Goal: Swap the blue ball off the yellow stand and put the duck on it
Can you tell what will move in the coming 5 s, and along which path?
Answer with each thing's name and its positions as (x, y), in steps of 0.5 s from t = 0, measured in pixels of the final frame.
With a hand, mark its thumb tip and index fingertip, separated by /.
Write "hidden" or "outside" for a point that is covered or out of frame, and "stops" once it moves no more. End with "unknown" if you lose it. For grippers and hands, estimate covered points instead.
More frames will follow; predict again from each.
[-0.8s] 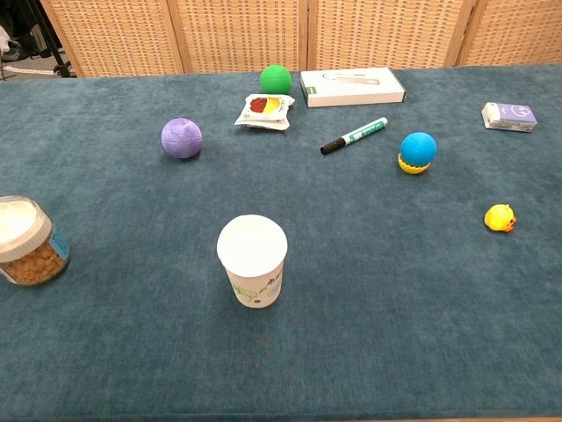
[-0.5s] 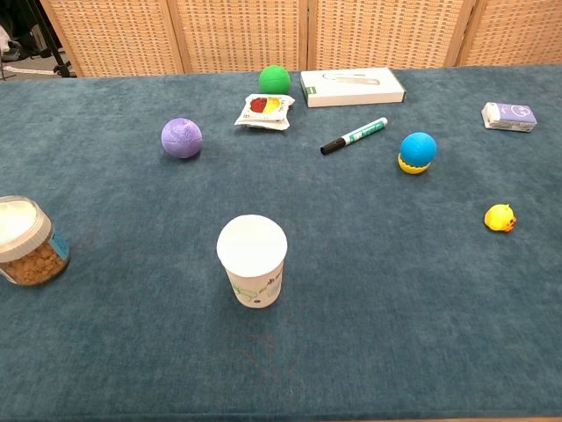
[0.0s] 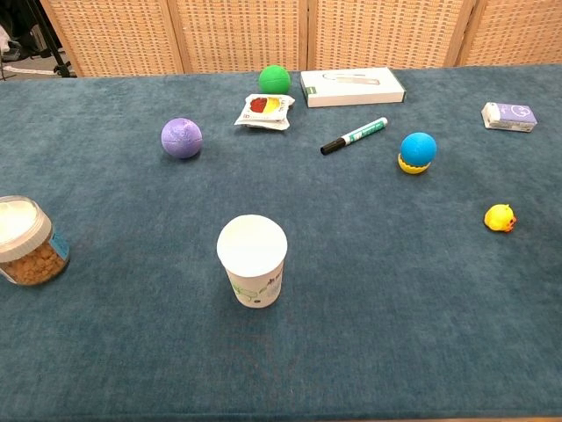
blue ball: (418, 149) (418, 149) (418, 149) (418, 149) (415, 148) (419, 130) (453, 111) (495, 144) (507, 140) stops
robot hand: outside outside (423, 150)/(406, 110) (430, 162)/(415, 127) (428, 161)/(418, 133) (430, 141)/(424, 115) (462, 122)/(455, 88) (500, 157)/(482, 108) (514, 165)/(484, 119) (505, 205)/(483, 173) (501, 227)/(484, 198)

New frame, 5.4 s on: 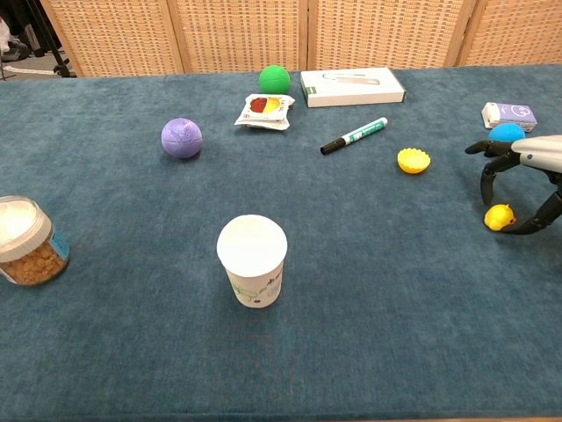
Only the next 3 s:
yellow toy duck: (500, 218) (498, 211) (465, 154) (431, 133) (421, 146) (416, 151) (413, 155)
robot hand: (501, 230)/(487, 204) (497, 221)/(487, 200) (463, 162)/(455, 145) (427, 140)/(423, 124) (416, 152)/(413, 137) (413, 154)/(406, 136) (413, 147)/(399, 121)

